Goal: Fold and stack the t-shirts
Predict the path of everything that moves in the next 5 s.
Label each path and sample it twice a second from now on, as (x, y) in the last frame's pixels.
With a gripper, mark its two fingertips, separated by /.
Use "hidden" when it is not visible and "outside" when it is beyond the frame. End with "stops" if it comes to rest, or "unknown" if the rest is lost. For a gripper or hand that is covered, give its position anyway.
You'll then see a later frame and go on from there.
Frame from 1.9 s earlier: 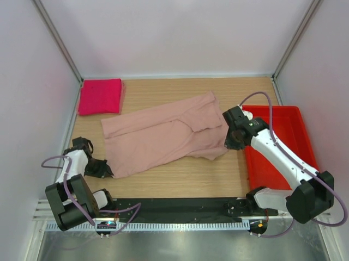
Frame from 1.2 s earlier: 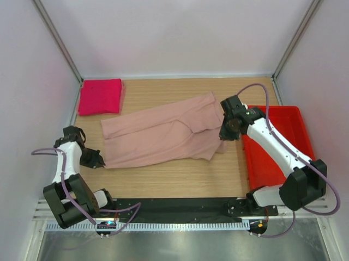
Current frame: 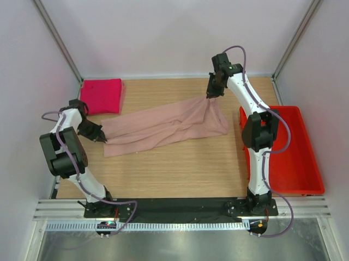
robot's left gripper: (105, 141)/(106, 141) (105, 138)/(105, 138) (105, 139)/(105, 139) (105, 138)/(105, 137) (105, 137)/(105, 137) (104, 138)/(106, 135) (100, 127)/(105, 121) (129, 132)/(131, 129) stops
robot's right gripper: (208, 98)/(208, 98) (209, 96)/(209, 96) (208, 97)/(208, 97) (209, 94)/(209, 94) (207, 96)/(207, 96) (202, 92)/(204, 93) (197, 89)/(202, 95) (194, 110)/(199, 115) (193, 113)/(199, 118) (186, 110)/(186, 110) (173, 92)/(176, 97)

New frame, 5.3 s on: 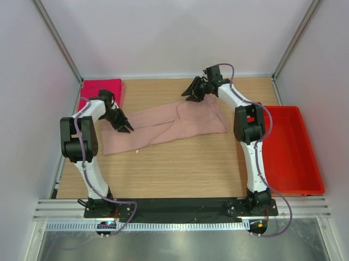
dusty pink t-shirt: (167, 124) (166, 124) (166, 124) (166, 124) (166, 124) (169, 118) (171, 116) (171, 115) (181, 127) (188, 136) (188, 136)
robot's left gripper: (131, 132)/(133, 130) (130, 131)/(132, 129) (127, 129)/(131, 126) (127, 128)/(132, 124) (130, 127)/(136, 123) (126, 131)/(133, 128) (132, 122)/(146, 121) (136, 129)/(148, 129) (152, 147)/(164, 146) (172, 153)/(186, 150) (155, 135)/(170, 133)
robot's right gripper: (181, 96)/(185, 100) (180, 110)/(181, 111) (172, 103)/(173, 105) (195, 97)/(203, 101) (195, 115)/(209, 122) (200, 110)/(215, 115) (201, 97)/(217, 99) (201, 101)/(221, 104) (195, 121)/(214, 121) (202, 126)/(220, 126) (193, 97)/(210, 99)

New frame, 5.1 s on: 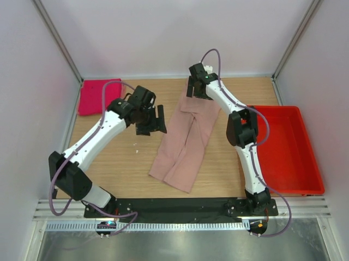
dusty pink t-shirt: (188, 136) (185, 135) (183, 134) (183, 133) (182, 132) (181, 129) stops
robot's left gripper: (151, 134)/(166, 131) (137, 140)/(151, 136) (142, 154)/(155, 149) (141, 159)/(153, 152) (139, 166)/(151, 158) (141, 168)/(152, 160) (144, 169)/(154, 163) (147, 171)/(155, 167) (148, 173)/(156, 169) (150, 174)/(155, 171) (153, 174)/(153, 174)
robot's right gripper: (192, 97)/(208, 99) (176, 100)/(191, 99) (175, 100)/(191, 98) (171, 118)/(189, 119) (175, 124)/(191, 125) (170, 120)/(185, 116) (180, 122)/(196, 119) (196, 172)/(206, 173) (192, 174)/(200, 177) (190, 176)/(197, 179) (194, 180)/(194, 180)

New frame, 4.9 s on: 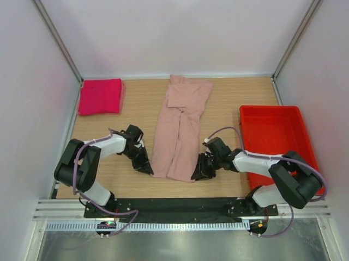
dusty pink t-shirt: (182, 127) (182, 133) (184, 130) (185, 121) (185, 117) stops
robot's left gripper: (152, 174)/(153, 173) (154, 181)/(154, 181) (159, 173)/(159, 173) (166, 136)/(166, 136) (165, 124)/(165, 124) (166, 121)/(166, 120) (165, 117)/(165, 117) (158, 116)/(163, 112) (168, 121)/(169, 120) (182, 118)/(183, 118) (185, 123)/(186, 122)
robot's right gripper: (192, 178)/(194, 179) (201, 181)/(201, 181) (207, 186)/(207, 186) (208, 142)/(208, 142) (206, 127)/(206, 127) (202, 121)/(202, 121) (204, 120)/(204, 120) (203, 112)/(209, 114) (199, 122)/(201, 123) (191, 120)/(192, 120) (191, 111)/(191, 111)

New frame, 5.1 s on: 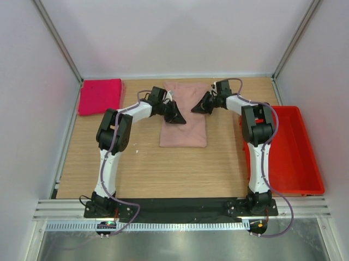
dusty pink t-shirt: (184, 115) (184, 115) (185, 114) (185, 114) (185, 115) (184, 115) (185, 119) (186, 125) (187, 130) stops
robot's left gripper: (185, 122)/(186, 122) (174, 116)/(175, 116) (174, 114)/(175, 112) (181, 119)/(183, 117) (173, 126)/(174, 124) (171, 126)/(174, 124) (170, 147)/(171, 145) (165, 164)/(167, 162) (166, 154)/(171, 149) (175, 131)/(176, 130) (165, 134)/(167, 132)
robot's right gripper: (192, 111)/(192, 111) (195, 113)/(195, 114) (201, 110)/(201, 111) (183, 126)/(183, 127) (190, 149)/(190, 150) (186, 131)/(187, 131) (190, 144)/(191, 144) (193, 151)/(193, 152) (195, 144)/(197, 145) (197, 132)/(197, 132) (195, 128)/(195, 128)

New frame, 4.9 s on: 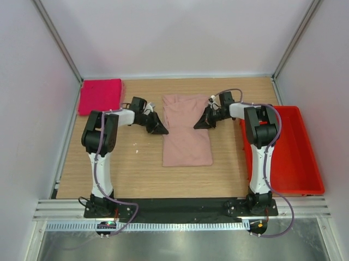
dusty pink t-shirt: (187, 130) (187, 130) (187, 130) (187, 130) (187, 130) (187, 130) (186, 130) (185, 129) (184, 128) (183, 126) (183, 123)
robot's left gripper: (167, 133)/(168, 132) (157, 129)/(164, 125) (158, 163)/(167, 160) (158, 167)/(165, 163) (162, 165)/(167, 162) (165, 164)/(166, 164) (163, 168)/(163, 168) (163, 175)/(163, 175) (163, 130)/(163, 130) (163, 111)/(164, 111) (158, 105)/(161, 102)
robot's right gripper: (194, 128)/(195, 128) (202, 128)/(206, 130) (212, 154)/(220, 158) (209, 164)/(216, 169) (206, 160)/(212, 165) (207, 161)/(209, 163) (206, 165)/(206, 165) (209, 173)/(210, 174) (204, 133)/(204, 133) (202, 114)/(202, 114) (199, 104)/(203, 108)

